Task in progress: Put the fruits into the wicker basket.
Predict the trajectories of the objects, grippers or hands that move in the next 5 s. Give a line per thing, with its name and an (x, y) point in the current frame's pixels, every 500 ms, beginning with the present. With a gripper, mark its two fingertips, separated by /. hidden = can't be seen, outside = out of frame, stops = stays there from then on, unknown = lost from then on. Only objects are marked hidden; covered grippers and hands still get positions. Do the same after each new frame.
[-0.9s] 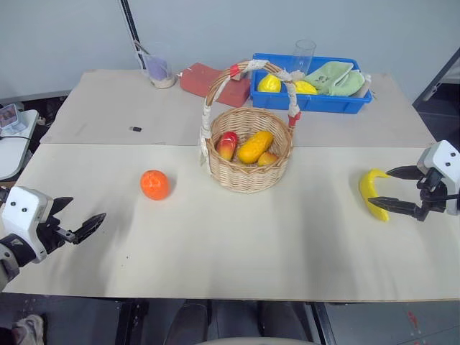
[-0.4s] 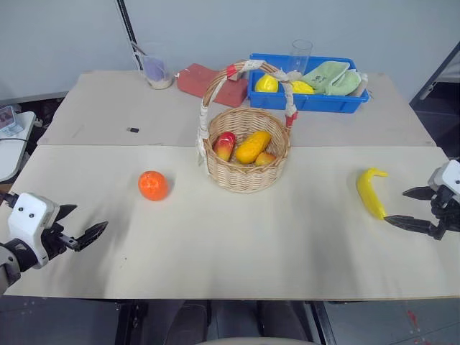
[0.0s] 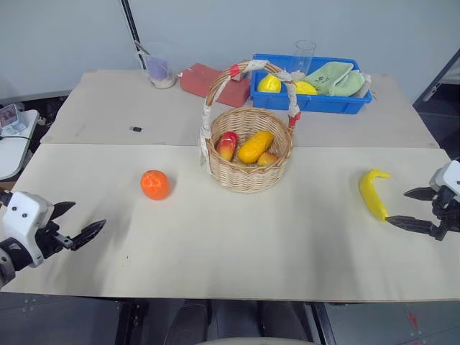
orange: (155, 185) (155, 185) (156, 181) (155, 181) (197, 140) (253, 135) (272, 149) (259, 160) stops
yellow banana: (370, 194) (370, 194) (370, 194) (370, 194) (370, 194) (370, 194) (370, 194) (372, 194) (336, 184) (271, 150) (238, 139)
left gripper: (76, 203)/(106, 220) (96, 193)/(124, 205) (146, 180)/(167, 191) (146, 177)/(171, 184) (188, 133)/(216, 149) (238, 107)/(264, 130) (251, 152)/(262, 190) (252, 176)/(257, 220) (200, 166)/(214, 201) (186, 158)/(204, 193) (191, 150)/(210, 186)
right gripper: (404, 194)/(385, 218) (379, 179)/(365, 208) (324, 163)/(318, 202) (310, 154)/(303, 194) (309, 145)/(299, 186) (330, 141)/(311, 176) (397, 169)/(366, 186) (385, 193)/(364, 201) (346, 187)/(334, 195) (282, 156)/(273, 163) (259, 131)/(244, 145)

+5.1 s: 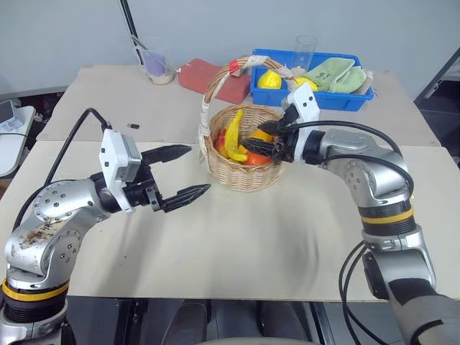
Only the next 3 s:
orange: (257, 158) (254, 158) (254, 158) (255, 154) (292, 146) (312, 144) (313, 145)
yellow banana: (234, 138) (234, 144) (234, 144) (251, 134) (299, 127) (323, 126) (324, 127)
wicker basket: (249, 135) (244, 134) (244, 134) (256, 127) (303, 122) (326, 121) (326, 122)
red-yellow mango: (225, 144) (221, 144) (221, 144) (233, 140) (280, 130) (304, 126) (305, 127)
yellow-orange papaya: (255, 144) (251, 144) (251, 144) (262, 145) (307, 141) (330, 140) (331, 141)
left gripper: (192, 148)/(211, 185) (199, 142)/(218, 178) (205, 142)/(224, 179) (207, 140)/(226, 177) (214, 139)/(233, 176) (190, 160)/(210, 191) (134, 201)/(158, 221)
right gripper: (257, 127)/(240, 142) (300, 133)/(279, 149) (285, 116)/(275, 120) (298, 112)/(291, 114) (343, 115)/(336, 116) (372, 136)/(352, 145) (369, 170)/(348, 196)

